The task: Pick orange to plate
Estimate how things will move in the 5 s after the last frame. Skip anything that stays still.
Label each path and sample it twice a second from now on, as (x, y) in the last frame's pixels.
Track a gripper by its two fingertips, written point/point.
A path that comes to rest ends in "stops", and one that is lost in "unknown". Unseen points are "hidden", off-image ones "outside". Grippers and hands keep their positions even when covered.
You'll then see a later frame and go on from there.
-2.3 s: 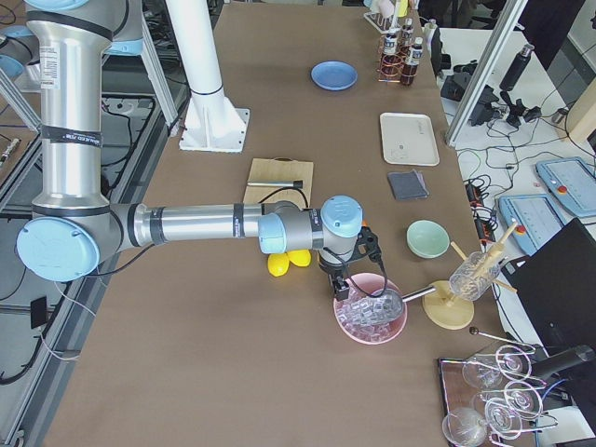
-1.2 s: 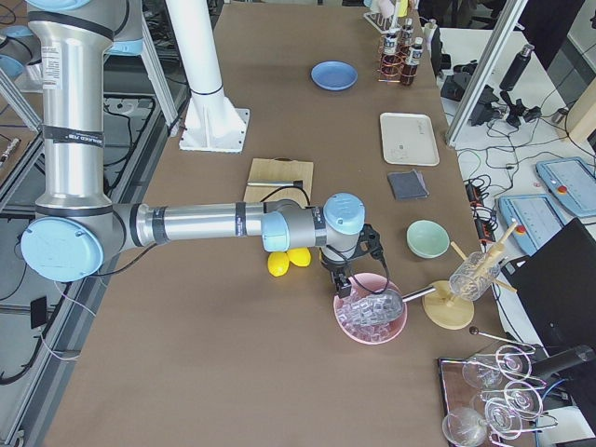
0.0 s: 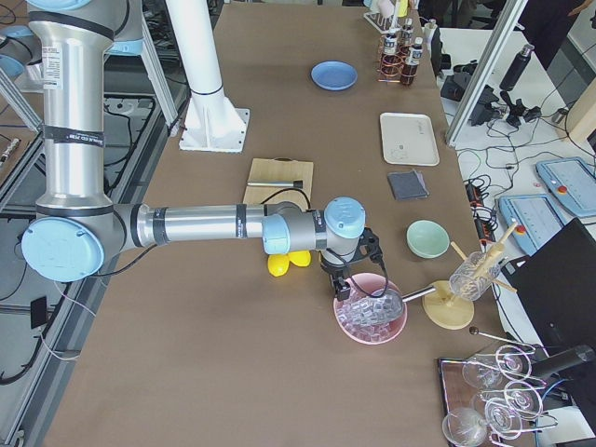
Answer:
blue plate: (334, 75) (334, 75) (334, 75) (334, 75) (334, 75) (334, 75) (334, 75) (334, 75) (336, 80) (339, 91) (339, 102)
robot's left gripper: outside/(319, 4) outside/(319, 4) outside/(319, 5) (322, 9)/(322, 14) (329, 25)/(329, 31) (331, 47)/(331, 54) (330, 58)/(330, 65) (328, 63)/(328, 68) (329, 67)/(330, 68) (334, 70)/(334, 71) (330, 93)/(330, 93)
robot's right gripper: (325, 266)/(336, 294) (325, 265)/(336, 294) (324, 263)/(336, 292) (323, 261)/(336, 288) (323, 261)/(336, 288) (321, 262)/(335, 289) (321, 262)/(335, 289) (321, 262)/(334, 289) (322, 261)/(335, 289) (343, 237)/(354, 264) (355, 204)/(364, 229)

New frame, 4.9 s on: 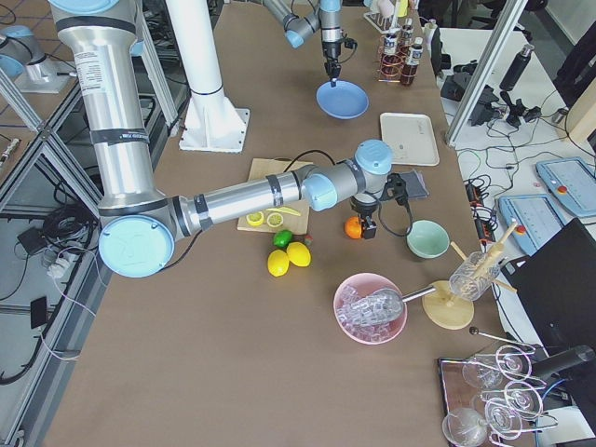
blue plate: (342, 99) (329, 118) (319, 133) stops
orange: (356, 227) (356, 227) (356, 227) (356, 227) (355, 207) (352, 171) (338, 153) (321, 141) (313, 134) stops
robot's left gripper: (332, 88)/(332, 88) (316, 111)/(316, 111) (309, 120)/(309, 120) (307, 121)/(309, 122) (306, 116)/(312, 121) (318, 103)/(324, 107) (333, 82)/(335, 88) (339, 69)/(341, 75) (341, 65)/(343, 70) (345, 60)/(347, 65) (351, 29)/(351, 34)
robot's right gripper: (355, 209)/(364, 234) (354, 192)/(360, 215) (353, 210)/(360, 231) (351, 217)/(358, 238) (351, 217)/(357, 233) (353, 169)/(357, 185) (322, 126)/(322, 140) (311, 124)/(311, 137) (310, 128)/(309, 140) (314, 122)/(312, 138) (335, 128)/(335, 147)

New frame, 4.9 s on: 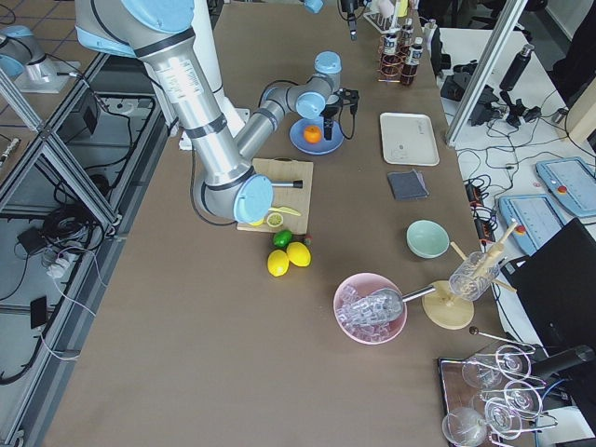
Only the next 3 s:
robot's left gripper: (352, 35)/(353, 40) (338, 12)/(336, 16) outside/(327, 5) outside outside outside outside
robot's right gripper: (330, 122)/(329, 141) (345, 179)/(351, 201) (335, 257)/(346, 285) (326, 294)/(337, 326) (325, 305)/(334, 339) (321, 308)/(329, 343) (317, 309)/(326, 344)

